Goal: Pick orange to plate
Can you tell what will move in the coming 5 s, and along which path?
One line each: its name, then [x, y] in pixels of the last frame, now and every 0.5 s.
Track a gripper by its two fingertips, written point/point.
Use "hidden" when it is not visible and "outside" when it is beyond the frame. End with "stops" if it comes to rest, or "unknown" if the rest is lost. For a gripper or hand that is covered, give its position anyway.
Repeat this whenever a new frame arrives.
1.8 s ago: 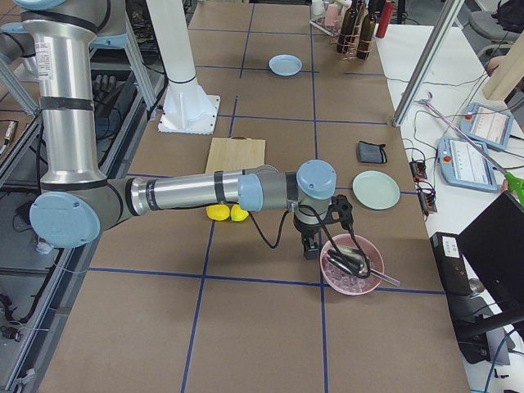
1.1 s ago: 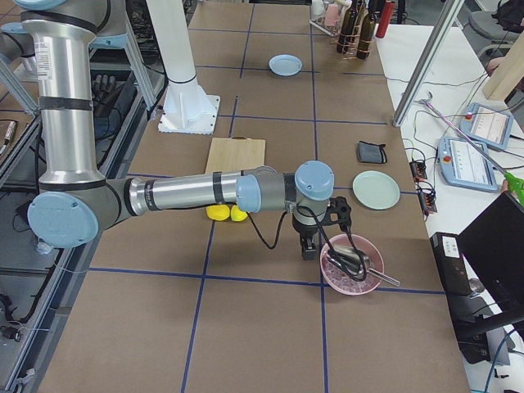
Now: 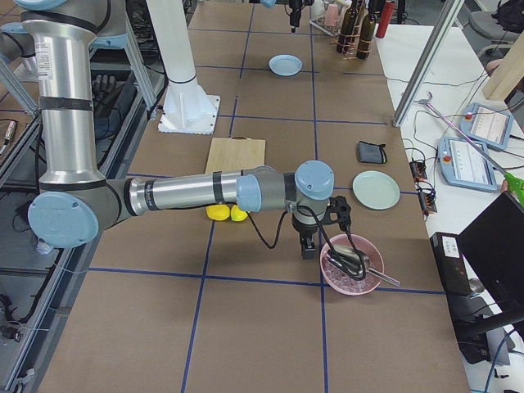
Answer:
light blue plate: [285, 65] [285, 65] [285, 65] [285, 66] [286, 70] [292, 77] [291, 91] [286, 109] [282, 120] stops
left gripper: [293, 33]/[293, 30] [291, 43]/[291, 41] [289, 54]/[289, 51] [287, 62]/[287, 59] [288, 62]/[288, 60] [293, 67]/[293, 65] [291, 81]/[291, 78] [286, 97]/[286, 95] [284, 104]/[284, 101] [287, 98]/[287, 95] [289, 92]/[289, 88]
right gripper: [308, 259]/[308, 251] [308, 259]/[308, 251] [308, 259]/[308, 251] [308, 259]/[308, 251] [308, 259]/[308, 251] [308, 259]/[308, 251] [308, 255]/[308, 248] [308, 250]/[308, 243] [306, 239]/[306, 231] [299, 219]/[300, 211] [292, 199]/[293, 191]

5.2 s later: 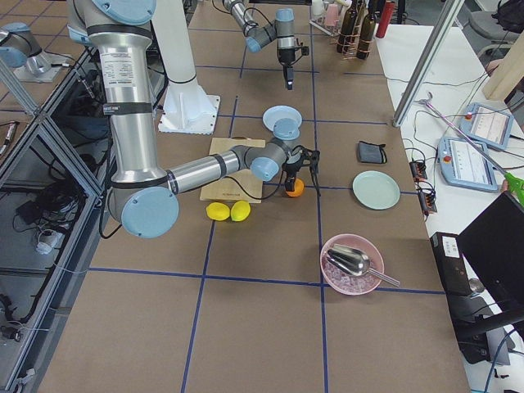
orange fruit: [295, 188] [295, 188] [295, 188] [295, 188] [294, 185] [289, 157] [283, 128] [281, 116] [283, 118] stops
left gripper: [290, 90]/[290, 86] [290, 89]/[290, 85] [289, 88]/[289, 85] [289, 88]/[289, 84] [289, 87]/[289, 84] [288, 81]/[288, 77] [287, 74]/[287, 71] [286, 71]/[286, 68] [286, 72]/[286, 68] [286, 72]/[286, 69] [288, 68]/[288, 64]
right gripper: [289, 192]/[291, 183] [288, 194]/[290, 185] [288, 195]/[290, 186] [288, 196]/[291, 187] [288, 194]/[290, 185] [282, 165]/[285, 157] [276, 136]/[280, 129] [275, 123]/[280, 117] [277, 124]/[283, 118] [279, 125]/[286, 119] [279, 121]/[282, 115]

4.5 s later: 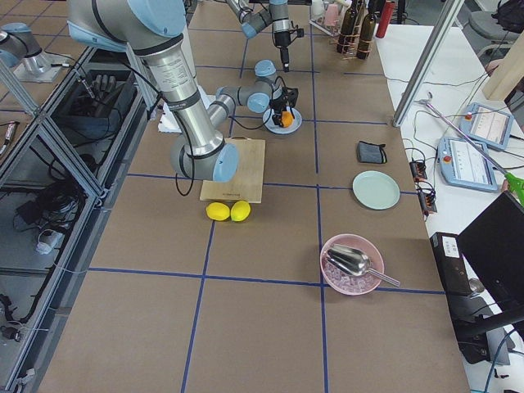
left gripper: [286, 72]/[286, 69] [288, 68]/[288, 64] [289, 63]/[289, 60] [293, 41]/[293, 39] outside outside outside outside outside outside outside
right gripper: [279, 125]/[287, 119] [279, 121]/[282, 115] [279, 117]/[278, 111] [291, 142]/[290, 136] [306, 192]/[306, 185] [316, 240]/[315, 233] [311, 249]/[311, 242] [311, 249]/[311, 241] [310, 248]/[310, 241] [309, 248]/[309, 241] [304, 252]/[304, 245]

